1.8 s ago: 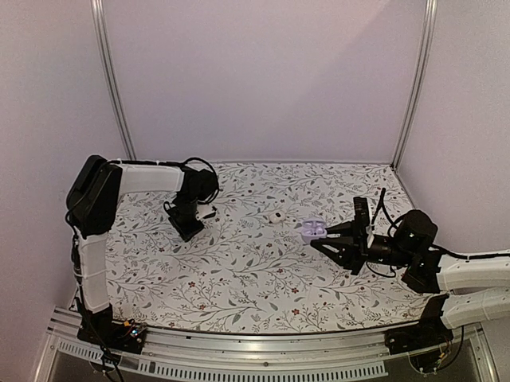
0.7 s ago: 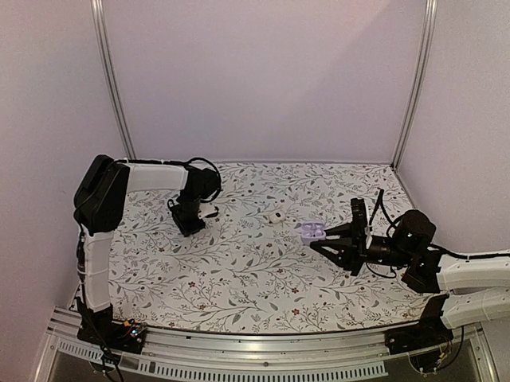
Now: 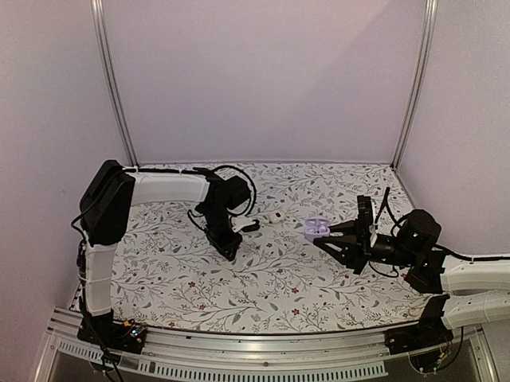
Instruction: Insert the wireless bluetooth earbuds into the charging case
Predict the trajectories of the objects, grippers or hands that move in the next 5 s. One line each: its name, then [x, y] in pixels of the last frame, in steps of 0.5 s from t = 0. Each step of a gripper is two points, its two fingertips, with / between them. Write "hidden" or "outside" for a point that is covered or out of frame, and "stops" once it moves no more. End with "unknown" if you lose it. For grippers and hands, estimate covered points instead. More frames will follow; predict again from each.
robot's left gripper: [229, 257]/[232, 260] [231, 269]/[234, 271] [227, 268]/[235, 274] [229, 267]/[234, 275] [223, 268]/[227, 275] [224, 268]/[227, 275] [224, 268]/[227, 274] [226, 268]/[228, 271] [235, 272]/[237, 274] [223, 292]/[225, 294] [220, 290]/[226, 297]

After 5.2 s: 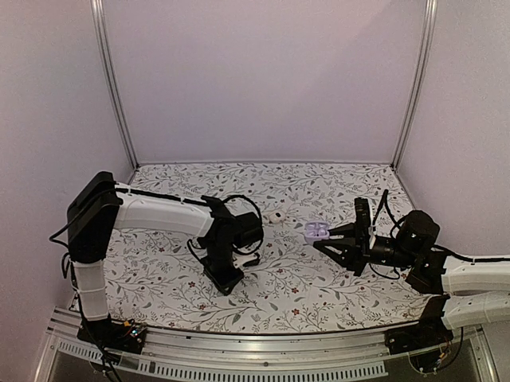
lavender charging case: [316, 232] [316, 232] [317, 232] [318, 226] [318, 217] [320, 207] [322, 198] stops
robot's left gripper: [221, 288]/[228, 295] [222, 289]/[227, 295] [224, 290]/[227, 293] [244, 250]/[247, 253] [252, 173]/[255, 176] [281, 175]/[284, 178] [300, 191]/[303, 194] [307, 180]/[310, 183] [313, 181]/[316, 184] [314, 183]/[317, 186] [315, 187]/[318, 189]
robot's right gripper: [315, 242]/[316, 236] [315, 243]/[316, 236] [315, 242]/[316, 236] [319, 238]/[320, 231] [324, 221]/[327, 213] [313, 216]/[317, 209] [318, 203]/[324, 196] stops

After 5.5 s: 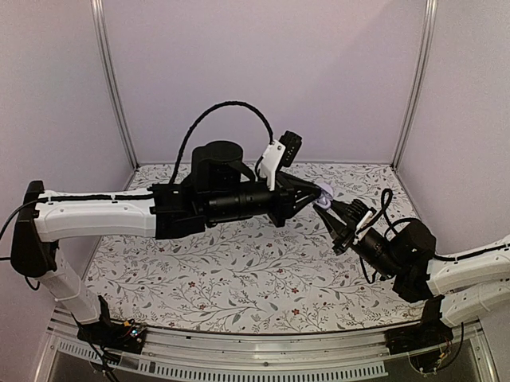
lavender charging case: [322, 196] [323, 196] [324, 194] [322, 196] [315, 212] [313, 217] [313, 219] [312, 222] [310, 224] stops
lavender earbud: hidden hidden hidden [316, 195] [309, 212] [308, 218] [308, 220] [307, 223] stops
robot's left gripper: [315, 189]/[319, 191] [315, 188]/[322, 193] [314, 186]/[325, 196] [296, 174]/[310, 186] [295, 188]/[307, 200] [294, 197]/[304, 210] [286, 194]/[298, 210] [283, 189]/[293, 205] [293, 201]/[301, 217] [299, 200]/[307, 216] [301, 205]/[309, 220]
robot's right gripper: [315, 205]/[321, 199] [315, 205]/[321, 198] [316, 204]/[322, 197] [315, 207]/[320, 200] [307, 228]/[311, 220] [309, 229]/[312, 220] [309, 231]/[311, 223] [309, 234]/[311, 225] [308, 234]/[310, 225] stops

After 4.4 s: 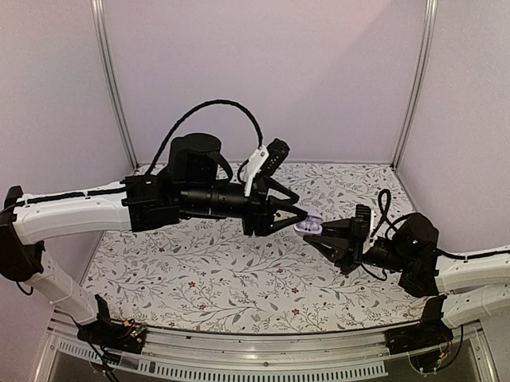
lavender charging case: [308, 224] [308, 224] [308, 224] [305, 226] [302, 230] [300, 238] [300, 237] hidden hidden hidden hidden
robot's left gripper: [298, 200]/[306, 216] [301, 205]/[308, 220] [299, 210]/[304, 231] [294, 209]/[294, 242] [297, 218]/[296, 254] [300, 227]/[299, 259] [303, 228]/[303, 255] [296, 221]/[298, 250] [294, 224]/[294, 250] [292, 225]/[293, 251] [292, 221]/[293, 250]
robot's right gripper: [305, 235]/[307, 226] [305, 235]/[307, 227] [305, 236]/[307, 227] [303, 237]/[303, 229] [300, 242]/[300, 233] [298, 246]/[298, 237] [299, 244]/[299, 237] [292, 237]/[292, 232] [291, 238]/[291, 235] [290, 238]/[290, 235] [288, 235]/[289, 232]

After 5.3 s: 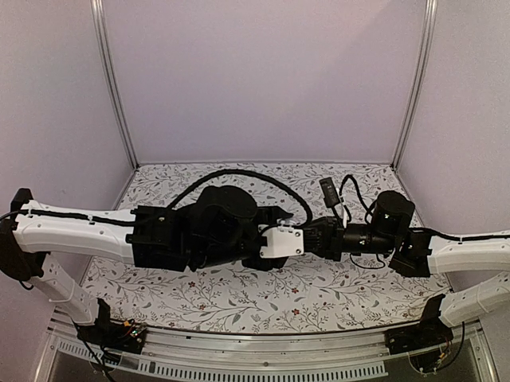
lavender charging case: hidden hidden hidden hidden [304, 206] [304, 209] [303, 213] [299, 214] stops
robot's left gripper: [292, 219]/[293, 249] [291, 215]/[293, 248] [290, 219]/[291, 242] [290, 219]/[291, 242] [264, 200]/[276, 245] [249, 185]/[271, 221] [242, 186]/[266, 220] [234, 182]/[260, 215] [222, 177]/[250, 202] [184, 164]/[212, 168] [176, 196]/[202, 192]
robot's right gripper: [288, 233]/[289, 231] [288, 231]/[289, 229] [287, 232]/[288, 231] [287, 232]/[288, 231] [301, 208]/[302, 207] [310, 223]/[313, 223] [301, 214]/[304, 215] [297, 216]/[301, 217] [300, 212]/[311, 215] [331, 183]/[349, 190] [350, 188]/[369, 192]

